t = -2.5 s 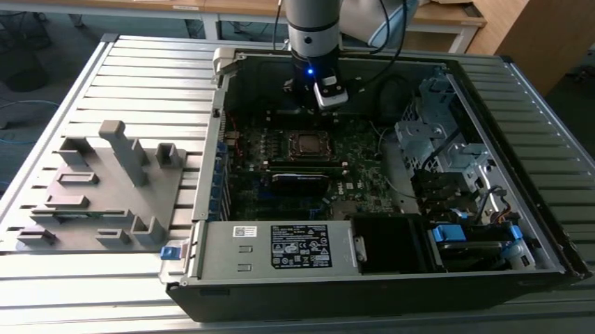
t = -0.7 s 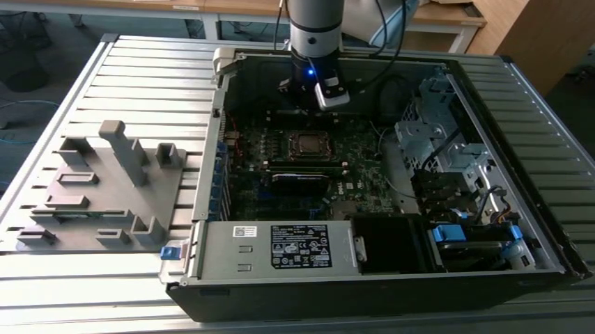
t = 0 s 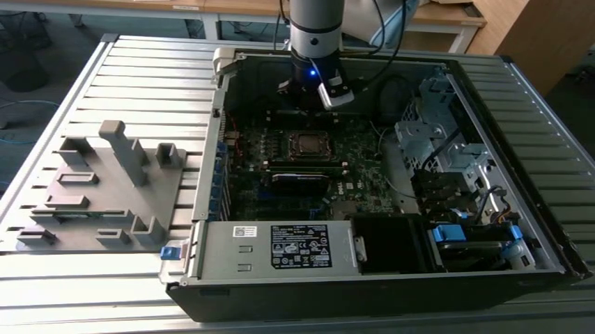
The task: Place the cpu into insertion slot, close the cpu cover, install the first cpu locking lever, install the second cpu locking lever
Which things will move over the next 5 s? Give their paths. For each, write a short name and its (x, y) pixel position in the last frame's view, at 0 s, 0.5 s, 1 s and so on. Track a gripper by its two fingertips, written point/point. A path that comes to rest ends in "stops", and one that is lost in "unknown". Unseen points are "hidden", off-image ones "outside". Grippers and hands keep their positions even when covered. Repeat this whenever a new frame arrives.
gripper: (312, 123)/(312, 123) (312, 126)/(312, 126) (313, 130)/(312, 130) (313, 135)/(313, 135) (313, 138)/(313, 138) (312, 139)/(312, 139) (312, 138)/(312, 138) stops

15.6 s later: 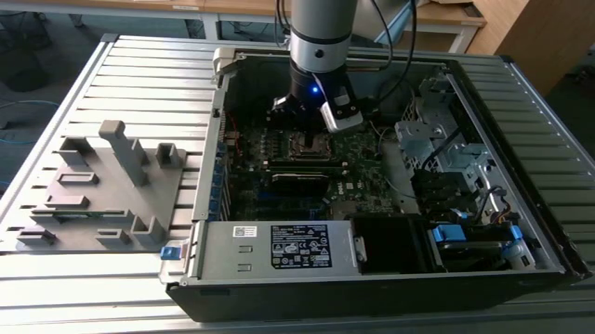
gripper: (310, 145)/(310, 145) (309, 146)/(309, 146) (307, 147)/(307, 147) (306, 148)/(306, 148) (304, 150)/(304, 150) (304, 150)/(304, 150) (304, 150)/(304, 150) (303, 152)/(303, 152) (303, 153)/(303, 153) stops

